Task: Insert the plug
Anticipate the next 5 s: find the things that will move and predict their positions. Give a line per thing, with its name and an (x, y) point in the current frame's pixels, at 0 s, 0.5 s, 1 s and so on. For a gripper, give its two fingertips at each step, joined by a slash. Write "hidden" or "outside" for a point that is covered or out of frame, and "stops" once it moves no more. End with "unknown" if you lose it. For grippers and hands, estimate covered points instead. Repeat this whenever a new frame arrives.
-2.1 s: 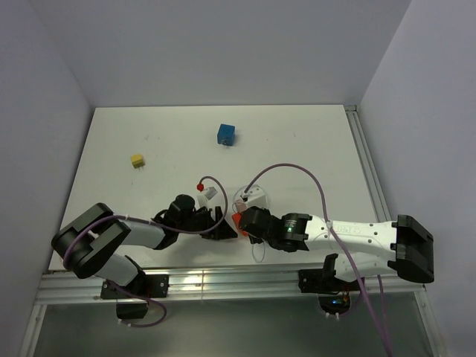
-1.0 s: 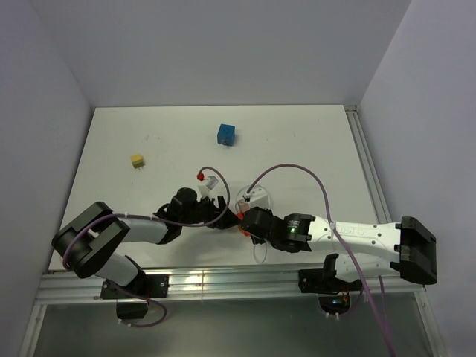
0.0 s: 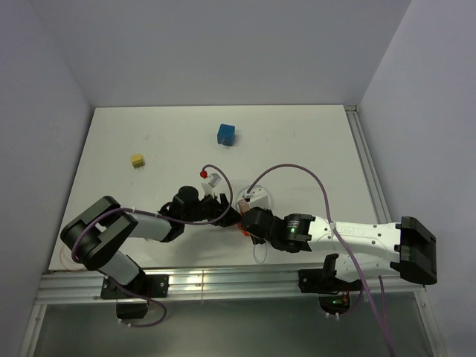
red cube socket: (245, 225) (245, 225) (245, 225) (245, 225) (244, 223) (241, 218) (240, 218) (227, 214) stops
light blue plug with cable: hidden hidden hidden hidden hidden hidden (248, 222) (239, 217) (242, 218) stops
dusty pink plug with white cable: (244, 206) (244, 206) (244, 206) (244, 206) (243, 205) (241, 203) (236, 202) (223, 203) (225, 203) stops
robot's left gripper: (235, 216)/(244, 219) (236, 216)/(245, 219) (236, 216)/(246, 220) (237, 218)/(245, 222) (238, 218)/(245, 222) (237, 211)/(244, 216) (231, 215)/(241, 218) (215, 214)/(229, 216) (213, 218)/(235, 220) (199, 196)/(224, 195) (145, 202)/(165, 184)
robot's right gripper: (252, 230)/(259, 226) (252, 230)/(259, 226) (252, 230)/(259, 226) (252, 230)/(259, 226) (252, 230)/(259, 226) (250, 225)/(257, 221) (248, 211)/(272, 204) (262, 211)/(285, 207) (264, 215)/(287, 211) (263, 216)/(285, 212) (252, 223)/(273, 216)

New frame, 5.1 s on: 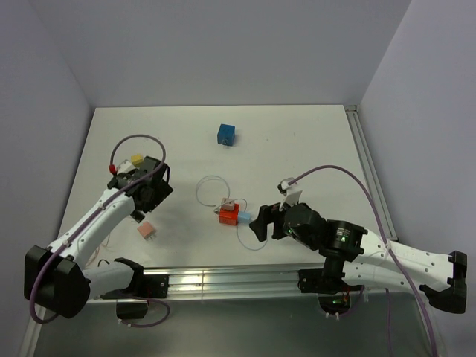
salmon plug with pink cable: (147, 231) (147, 231) hidden (203, 175) (211, 185) (219, 198) (226, 200) hidden (309, 170) (303, 175) (300, 179)
robot's left gripper: (143, 214)/(163, 196) (141, 239)/(156, 221) (144, 234)/(152, 226) (178, 178)/(189, 174) (213, 195)/(221, 200) (214, 199)/(221, 207) (213, 202)/(221, 211) (187, 187)/(211, 195) (205, 198)/(226, 214) (222, 190)/(230, 217) (232, 195)/(232, 221)
robot's right gripper: (251, 223)/(272, 216) (250, 224)/(271, 216) (252, 225)/(272, 216) (245, 211)/(262, 206) (226, 186)/(237, 185) (215, 195)/(226, 195) (215, 202)/(220, 202) (297, 140)/(305, 143) (320, 155)/(327, 159) (302, 172)/(308, 175) (297, 177)/(303, 179)

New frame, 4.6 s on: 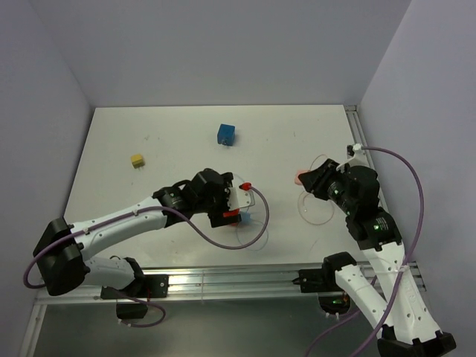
red cube socket: (229, 215) (230, 215) (231, 216) (242, 214) hidden hidden hidden (222, 209) stops
light blue plug with cable: (245, 218) (245, 217) (245, 215) (255, 203) hidden hidden hidden (225, 193) stops
dusty pink plug with white cable: hidden hidden hidden (233, 211) hidden hidden hidden hidden (216, 202) hidden hidden
salmon plug with pink cable: (301, 177) (299, 179) (297, 181) (293, 185) (290, 188) (289, 190) (289, 190) stops
robot's left gripper: (225, 188)/(230, 215) (232, 197)/(232, 223) (233, 205)/(234, 221) (236, 202)/(248, 212) (227, 203)/(244, 205) (210, 211)/(231, 213) (207, 206)/(232, 209) (201, 199)/(228, 199) (197, 218)/(220, 220) (204, 213)/(228, 216) (207, 211)/(230, 214)
robot's right gripper: (301, 174)/(307, 177) (297, 178)/(303, 180) (296, 178)/(302, 180) (292, 183)/(297, 185) (288, 187)/(293, 189) (287, 188)/(293, 190) stops

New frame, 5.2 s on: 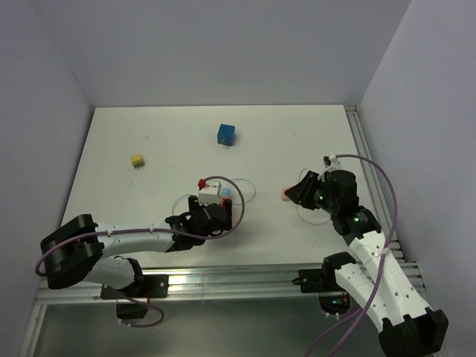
red cube socket: (222, 209) (222, 208) (222, 208) (222, 208) (222, 208) (222, 208) (222, 207) (225, 212) (225, 224) (223, 227) (225, 228)
light blue plug with cable: (225, 193) (225, 192) (225, 192) (225, 192) (225, 192) (225, 192) (226, 191) (229, 196) (228, 208) stops
salmon plug with pink cable: (289, 194) (288, 195) (288, 195) (288, 195) (288, 195) (288, 195) (286, 197) (274, 206) (253, 213) (237, 223) (234, 224)
robot's left gripper: (207, 211)/(229, 214) (207, 208)/(227, 210) (209, 208)/(228, 210) (210, 208)/(227, 210) (210, 209)/(228, 211) (211, 208)/(229, 210) (212, 207)/(228, 208) (215, 213)/(229, 214) (212, 226)/(223, 224) stops
robot's right gripper: (286, 191)/(292, 193) (286, 192)/(292, 194) (286, 192)/(292, 194) (286, 192)/(292, 194) (286, 192)/(292, 194) (286, 192)/(292, 194) (285, 194)/(290, 196) (269, 207)/(274, 208) (250, 210)/(255, 211) (233, 221)/(239, 222) (232, 220)/(238, 222)

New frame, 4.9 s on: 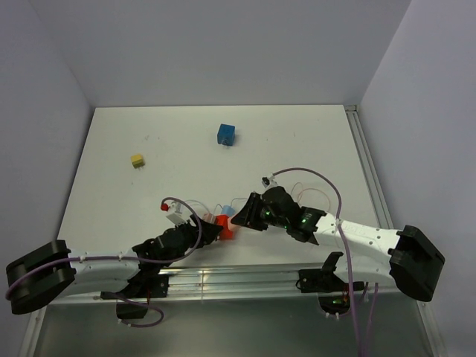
light blue plug with cable: (228, 211) (229, 212) (227, 210) (228, 211) (227, 212) (226, 210) (223, 208) (220, 207) stops
salmon plug with pink cable: (234, 224) (234, 225) (236, 226) (235, 224) (236, 224) (235, 223) (231, 222) (228, 220) (226, 217) (227, 218) (229, 220)

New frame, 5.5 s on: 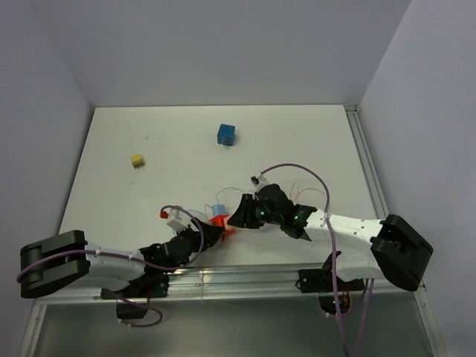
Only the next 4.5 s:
red cube socket: (222, 226) (223, 229) (223, 230) (219, 228) (211, 225) (209, 224) (209, 230) (214, 234) (218, 238) (215, 238)
light blue plug with cable: (219, 210) (219, 213) (218, 214) (213, 213) (205, 211) (201, 210) (209, 215) (218, 219) (222, 222) (221, 222)
dusty pink plug with white cable: (207, 225) hidden hidden hidden hidden (193, 228) (194, 229) (203, 228) (210, 233) (208, 234)
salmon plug with pink cable: (231, 222) (231, 225) (232, 226) (226, 223) (217, 220) (214, 220) (221, 232) (227, 239) (231, 242) (228, 243)
robot's left gripper: (213, 232)/(224, 227) (213, 232)/(224, 228) (211, 233)/(222, 229) (213, 232)/(224, 228) (209, 231)/(221, 227) (208, 230)/(221, 227) (206, 237)/(223, 235) (205, 237)/(221, 238) (200, 239)/(217, 238) (189, 216)/(206, 212)
robot's right gripper: (228, 222)/(234, 223) (230, 224)/(235, 225) (229, 226)/(235, 227) (226, 223)/(232, 223) (215, 220)/(221, 220) (210, 218)/(216, 217) (212, 230)/(222, 229) (218, 235)/(235, 234) (227, 244)/(243, 243) (241, 253)/(256, 250)

